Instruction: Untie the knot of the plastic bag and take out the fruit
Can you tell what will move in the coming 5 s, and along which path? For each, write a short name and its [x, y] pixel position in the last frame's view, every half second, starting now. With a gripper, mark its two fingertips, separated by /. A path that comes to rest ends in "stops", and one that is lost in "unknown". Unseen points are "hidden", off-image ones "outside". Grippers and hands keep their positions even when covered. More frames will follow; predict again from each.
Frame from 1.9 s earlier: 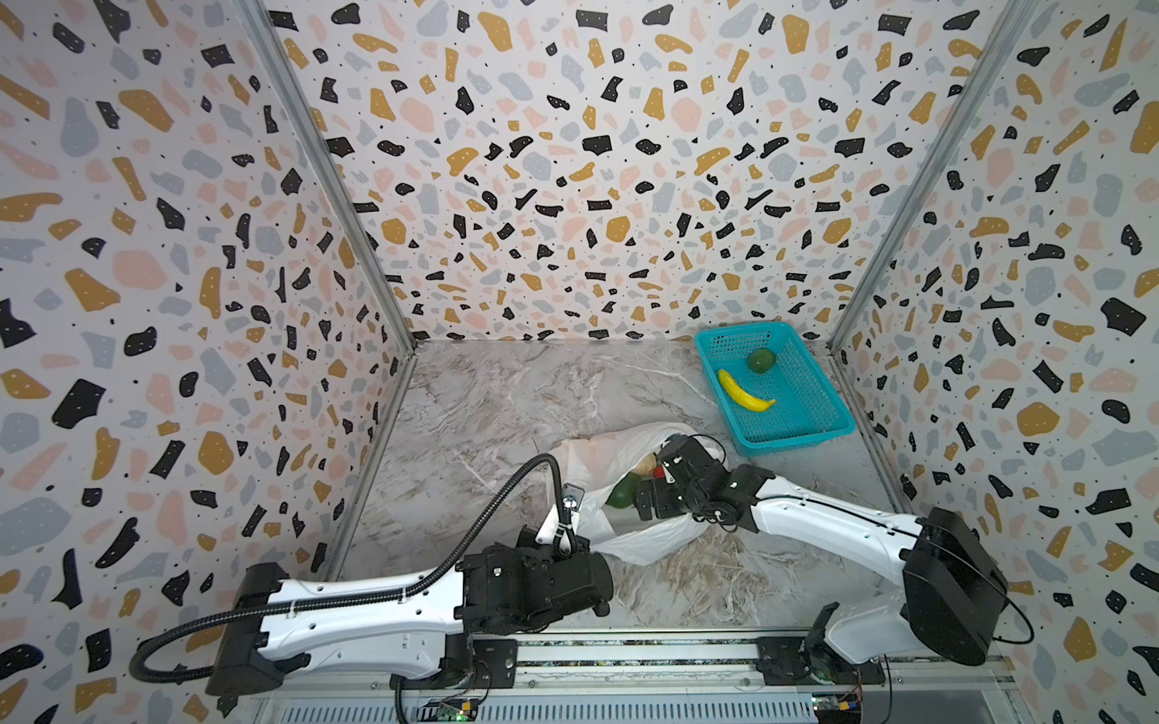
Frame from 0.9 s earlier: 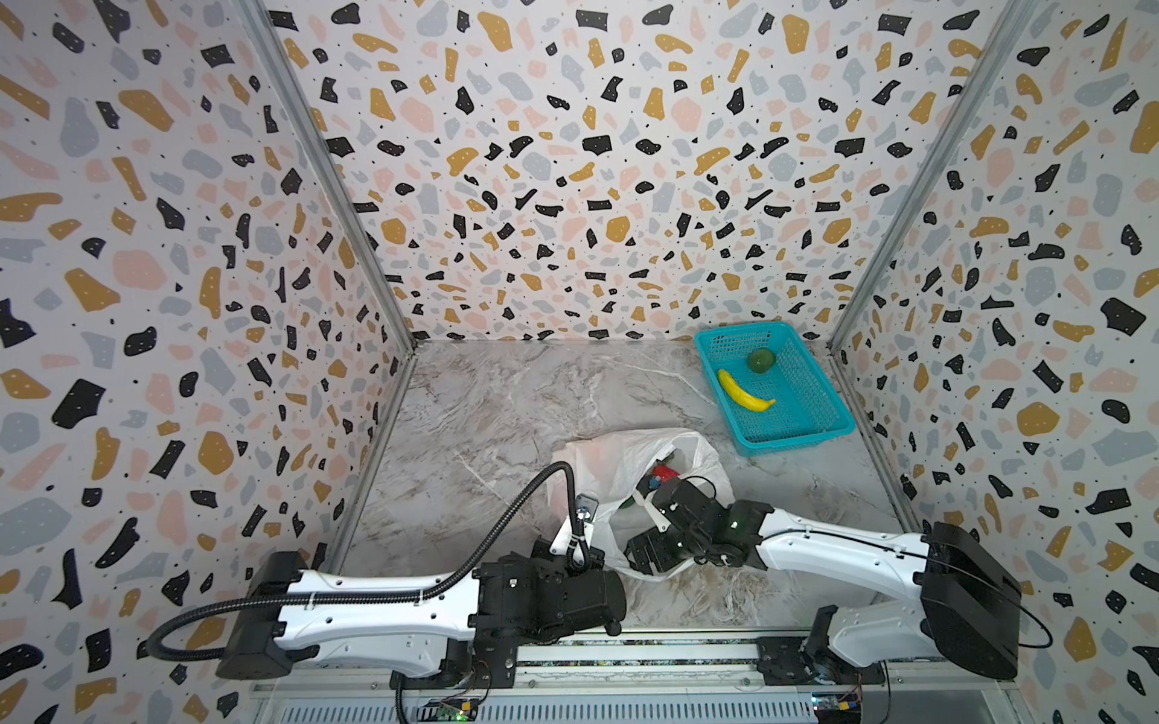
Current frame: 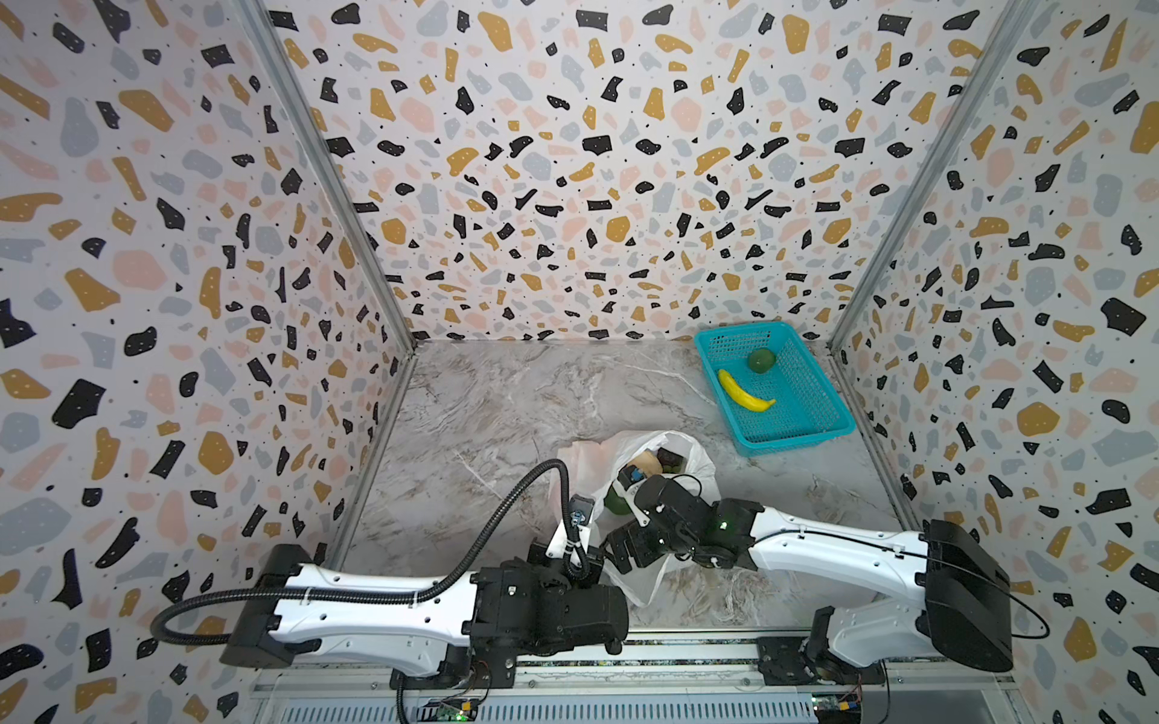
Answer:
white plastic bag: [637, 507] [647, 512] [656, 517] stops
green avocado: [619, 500] [628, 503] [636, 507] [643, 510] [641, 509] [638, 509] hidden hidden hidden hidden [641, 534]
pale yellow pear: [645, 465] hidden hidden hidden hidden [657, 491] hidden hidden hidden hidden hidden
robot's right gripper: [602, 548]/[640, 528] [643, 526]/[685, 520] [699, 535]/[742, 546] [655, 523]/[697, 521] [628, 546]/[664, 536] [629, 545]/[662, 530] [620, 513]/[660, 502] [614, 505]/[654, 499] [611, 514]/[647, 507] [610, 514]/[646, 506] [619, 545]/[654, 529]

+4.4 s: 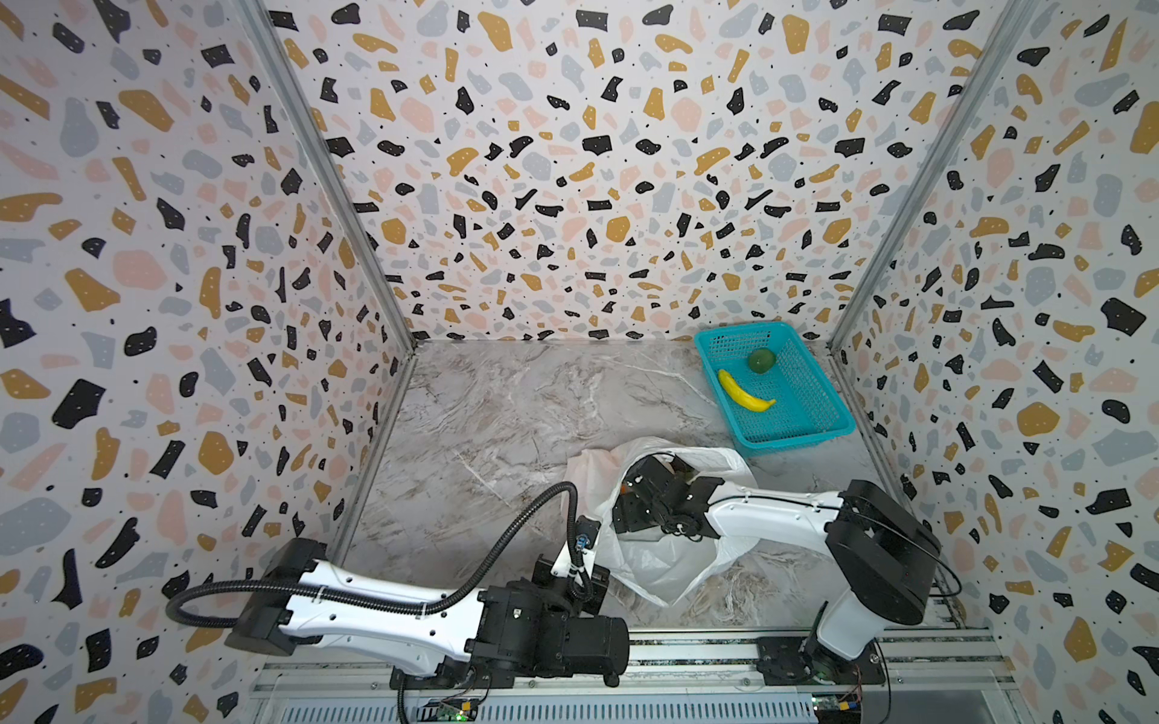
green avocado: hidden [641, 534] [649, 528] [669, 477] [722, 406] [756, 389] [762, 394] [755, 417] hidden [751, 427] [751, 427]
robot's left gripper: [589, 535]/[589, 535] [588, 532]/[588, 532] [591, 530]/[591, 530] [595, 528]/[595, 528] [593, 525]/[593, 525] [581, 519]/[581, 519] [576, 517]/[576, 517] [569, 503]/[569, 503] stops
robot's right gripper: [611, 513]/[647, 505] [617, 545]/[653, 530] [628, 542]/[662, 523] [640, 493]/[670, 477] [713, 389]/[745, 394] [747, 380]/[779, 392] [746, 377]/[781, 388] [750, 374]/[787, 385] [707, 391]/[744, 392] [658, 447]/[693, 438] [626, 521]/[658, 504]

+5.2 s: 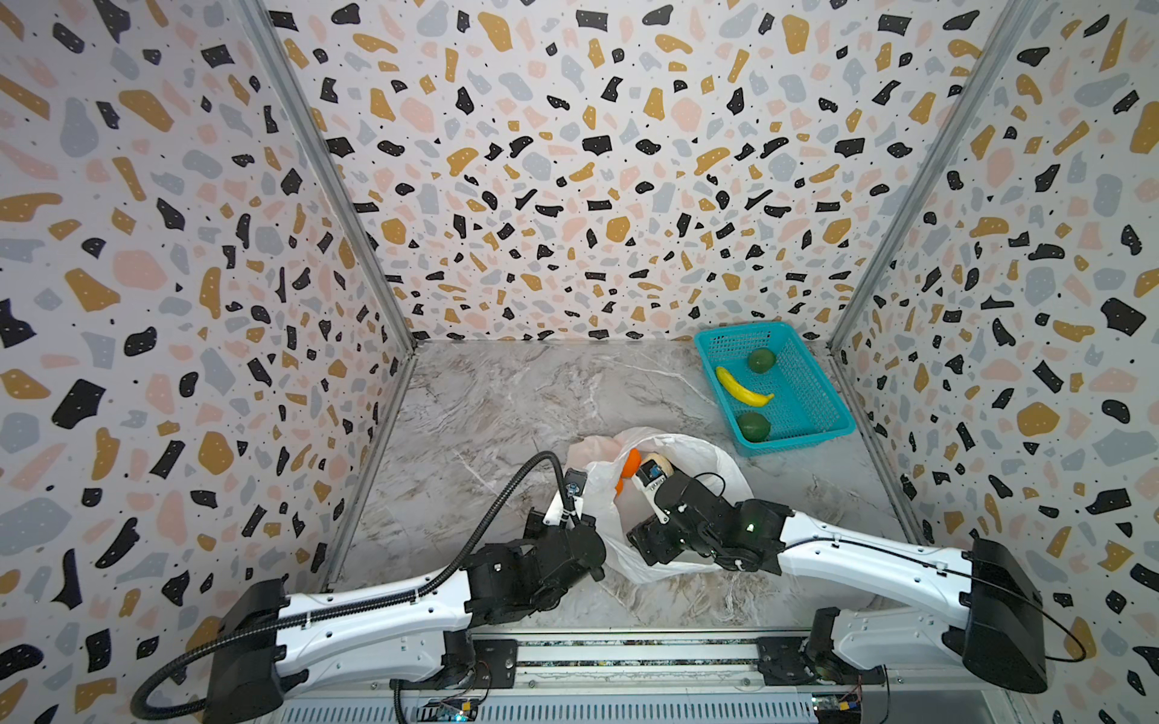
red strawberry: hidden hidden [677, 505] hidden hidden hidden hidden [660, 503] [652, 504] [657, 480] [710, 412]
robot's right gripper: [629, 535]/[660, 515] [630, 536]/[659, 520] [618, 508]/[652, 496] [651, 499]/[690, 492] [663, 497]/[706, 487] [666, 510]/[699, 505] [661, 507]/[684, 503] [650, 507]/[673, 502] [640, 520]/[662, 513] [641, 498]/[664, 491] [696, 413]/[718, 414]

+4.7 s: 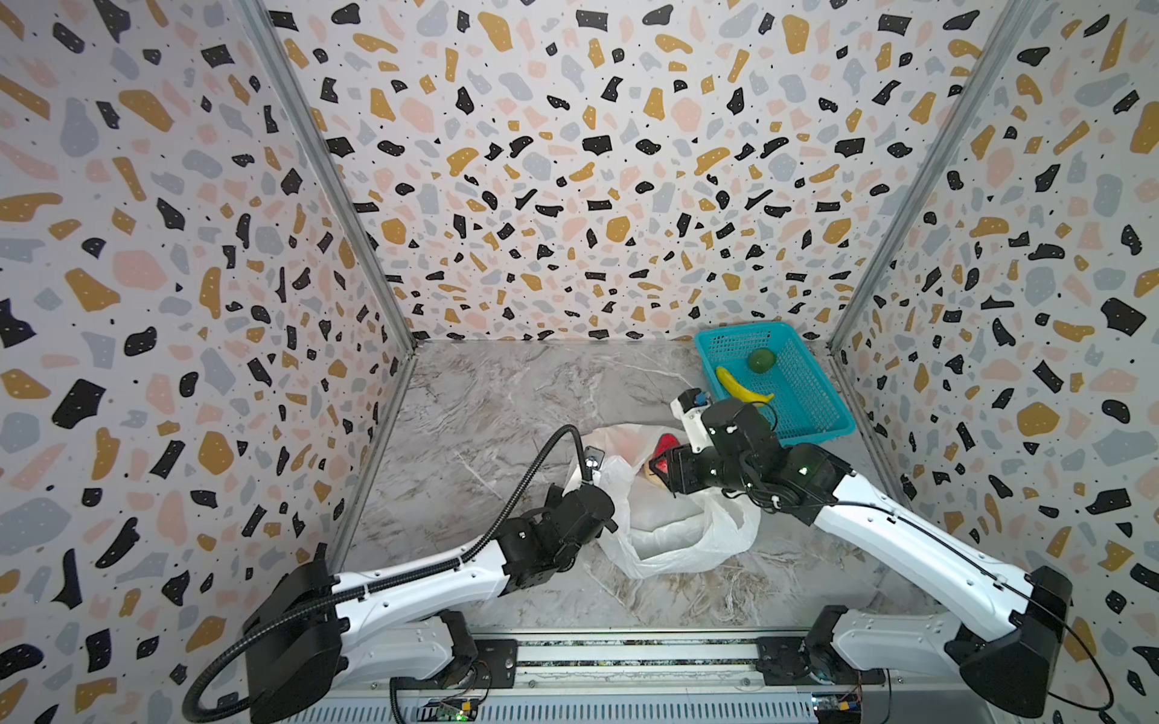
red strawberry: [665, 453] [741, 386] hidden [799, 420] hidden [790, 418] stops
robot's right gripper: [651, 464]/[674, 459] [728, 388]/[750, 393] [751, 388]/[771, 395] [752, 382]/[780, 391] [718, 377]/[748, 380] [651, 464]/[683, 458] [649, 511]/[677, 501] [641, 514]/[670, 507] [647, 478]/[680, 481] [646, 461]/[681, 468] [644, 455]/[671, 461]

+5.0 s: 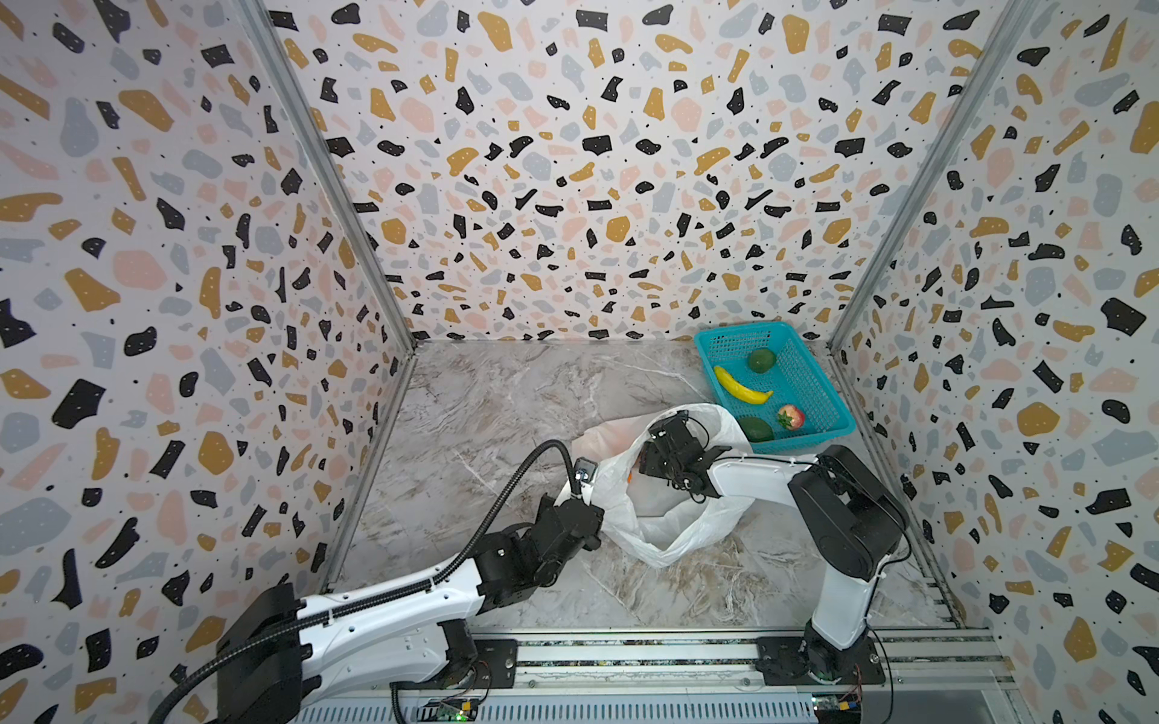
pale yellow pear: hidden [645, 476] [650, 475] [675, 437] [744, 380] hidden hidden hidden hidden [779, 371] [779, 371]
robot's left gripper: [589, 489]/[589, 489] [587, 485]/[587, 485] [586, 472]/[587, 472] [586, 473]/[587, 473] [586, 473]/[586, 473] [587, 473]/[587, 473] [586, 473]/[586, 473] [585, 472]/[585, 472] [581, 468]/[581, 468] [571, 470]/[571, 470] [564, 484]/[564, 484]
robot's right gripper: [644, 455]/[671, 461] [636, 471]/[663, 475] [632, 492]/[660, 490] [653, 447]/[682, 448] [731, 382]/[756, 392] [751, 377]/[774, 389] [750, 373]/[778, 386] [750, 359]/[781, 372] [659, 402]/[690, 403] [628, 485]/[659, 479] [613, 486]/[644, 484]

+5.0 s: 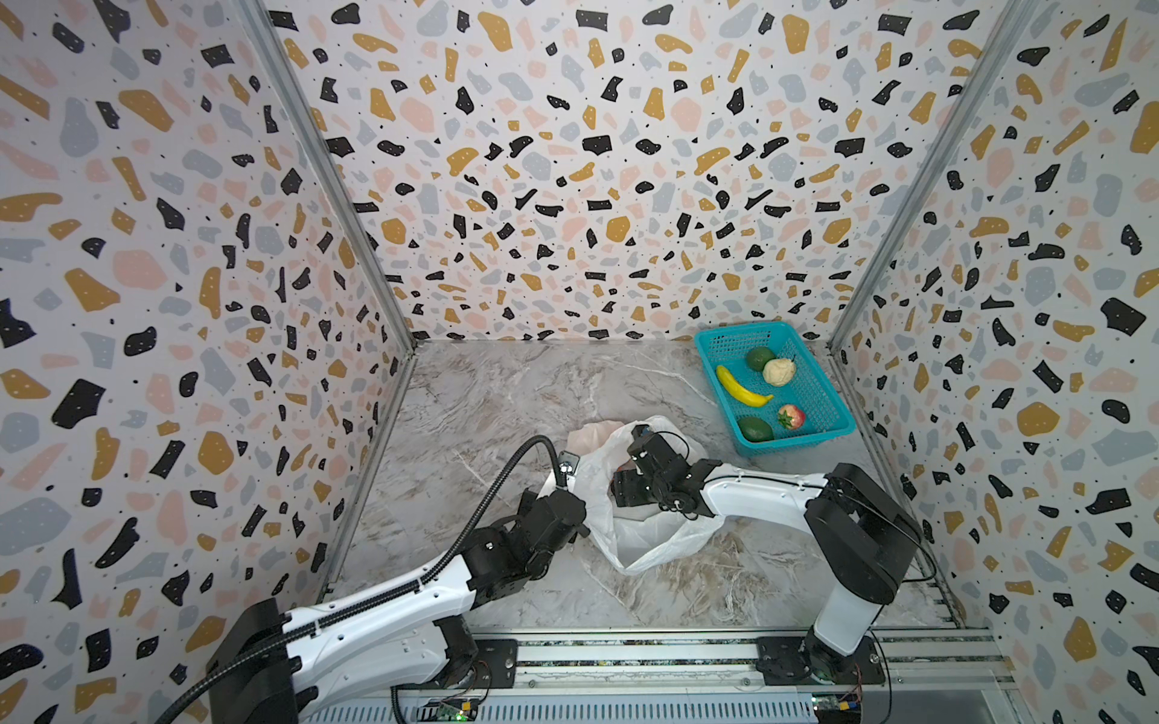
white plastic bag: [646, 489] [632, 481] [636, 480] [639, 478] [624, 478] stops
small orange fruit: hidden hidden hidden [590, 460] hidden hidden hidden [605, 474] [614, 466] [668, 422] [755, 382]
robot's right gripper: [613, 486]/[644, 484] [597, 466]/[632, 468] [605, 486]/[639, 485] [581, 477]/[616, 475] [564, 452]/[599, 452] [589, 453]/[612, 454] [595, 462]/[618, 462] [594, 475]/[617, 473] [605, 470]/[629, 468] [650, 417]/[673, 421] [750, 374]/[771, 386]

